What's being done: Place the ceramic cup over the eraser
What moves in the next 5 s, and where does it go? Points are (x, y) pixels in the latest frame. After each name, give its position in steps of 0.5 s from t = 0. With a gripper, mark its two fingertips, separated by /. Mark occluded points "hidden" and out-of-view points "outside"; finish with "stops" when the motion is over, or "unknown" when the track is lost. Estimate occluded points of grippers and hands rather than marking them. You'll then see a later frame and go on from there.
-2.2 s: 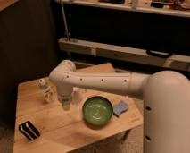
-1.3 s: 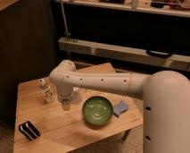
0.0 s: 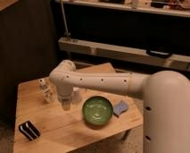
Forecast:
robot's right gripper: (67, 108)/(67, 110) (67, 108)/(67, 110) (68, 101)/(68, 103) (78, 82)/(78, 84) (84, 75)/(84, 82) (84, 75)/(84, 82) (84, 78)/(84, 85) (84, 81)/(84, 88) (83, 86)/(83, 89) (83, 82)/(84, 93) (83, 81)/(84, 94)

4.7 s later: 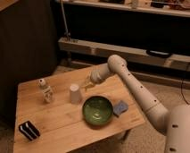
white ceramic cup: (75, 94) (75, 94) (75, 94) (75, 94) (75, 94) (72, 93) (69, 92) (65, 93) (56, 97) (47, 101) (36, 106)
robot's right gripper: (83, 81)/(84, 94) (82, 81)/(84, 94) (80, 83)/(82, 96) (76, 85)/(77, 98) (71, 88)/(73, 98) (71, 92)/(71, 93) (66, 91)/(66, 92) (60, 93)/(60, 94) (52, 97)/(52, 98) (42, 102)/(43, 103) (29, 107)/(30, 108)

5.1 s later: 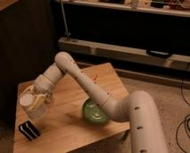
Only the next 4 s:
white ceramic cup: (33, 107) (22, 111) (23, 114) (22, 118) (21, 118) (21, 119) (24, 121) (26, 124) (27, 125)
robot's right gripper: (25, 109)/(26, 110) (15, 113)/(17, 114) (17, 116)/(18, 117) (15, 119)/(16, 120) (15, 120)/(16, 121) (15, 122)/(16, 123) (17, 123)/(18, 124) (16, 123)/(23, 130) (13, 119)/(29, 134)

